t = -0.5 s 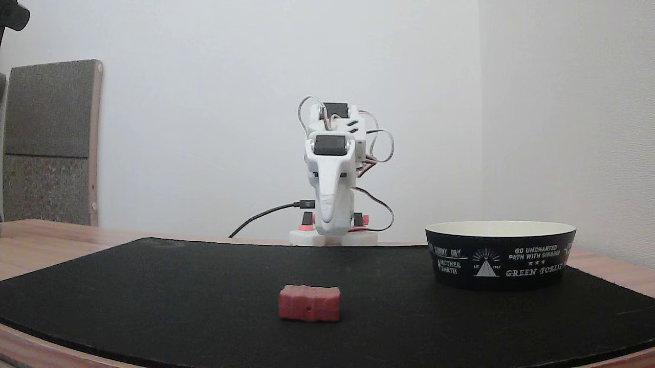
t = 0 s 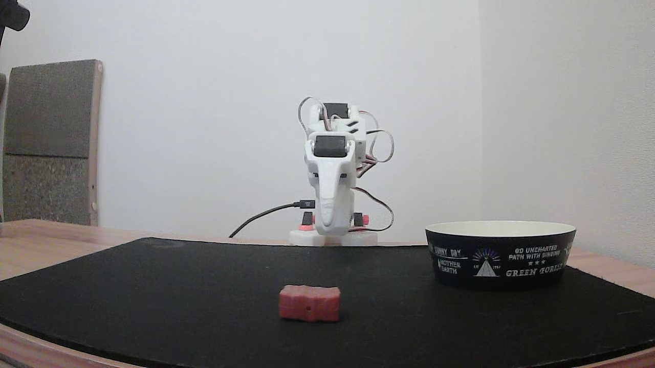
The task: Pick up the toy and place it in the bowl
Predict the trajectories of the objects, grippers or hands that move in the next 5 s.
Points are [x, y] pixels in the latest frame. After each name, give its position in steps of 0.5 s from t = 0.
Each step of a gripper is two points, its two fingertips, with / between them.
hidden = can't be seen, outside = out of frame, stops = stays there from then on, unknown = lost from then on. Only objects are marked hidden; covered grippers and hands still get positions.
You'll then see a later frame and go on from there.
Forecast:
white robot gripper: [326, 221]/[326, 226] [326, 216]/[326, 227] [326, 211]/[326, 228] [320, 178]/[322, 207] [314, 146]/[318, 185] [308, 150]/[311, 189] [301, 195]/[300, 220] [286, 285]/[290, 280] [292, 299]/[296, 299] [305, 299]/[309, 305] [322, 307]/[323, 303]

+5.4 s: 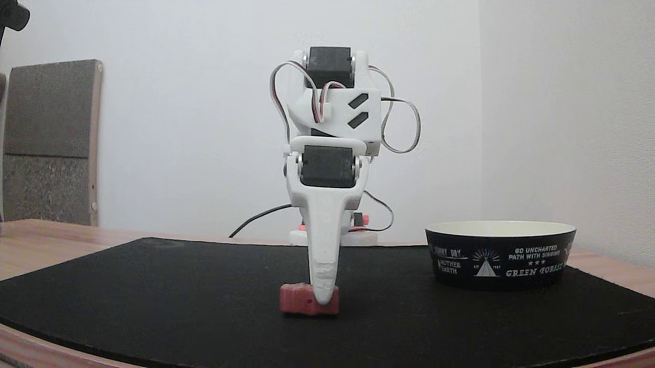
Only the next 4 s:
red toy block: [309, 298] [316, 176] [474, 140] hidden hidden hidden hidden hidden hidden
white robot gripper: [323, 303]/[323, 301] [329, 174]/[329, 179] [495, 135]/[463, 145] [485, 110]/[451, 142] [474, 85]/[440, 138] [407, 141]/[389, 176] [335, 212]/[335, 220] stops

